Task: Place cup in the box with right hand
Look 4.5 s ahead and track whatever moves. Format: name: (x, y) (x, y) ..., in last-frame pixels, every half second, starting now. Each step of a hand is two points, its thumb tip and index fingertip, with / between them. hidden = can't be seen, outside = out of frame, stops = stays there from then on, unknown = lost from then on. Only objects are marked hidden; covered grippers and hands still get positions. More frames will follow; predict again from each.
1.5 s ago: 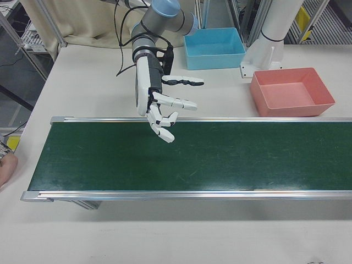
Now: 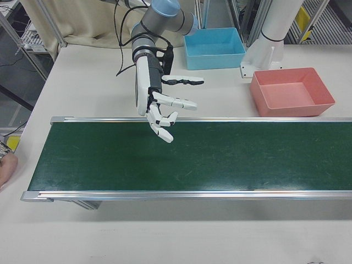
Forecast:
white robot hand: (203, 81)/(197, 107) (203, 83)/(197, 107) (203, 81)/(197, 107) (203, 81)/(197, 107) (203, 80)/(197, 107) (203, 81)/(197, 107) (203, 81)/(197, 107) (199, 93)/(198, 109) (202, 84)/(196, 115) (203, 62)/(197, 116)

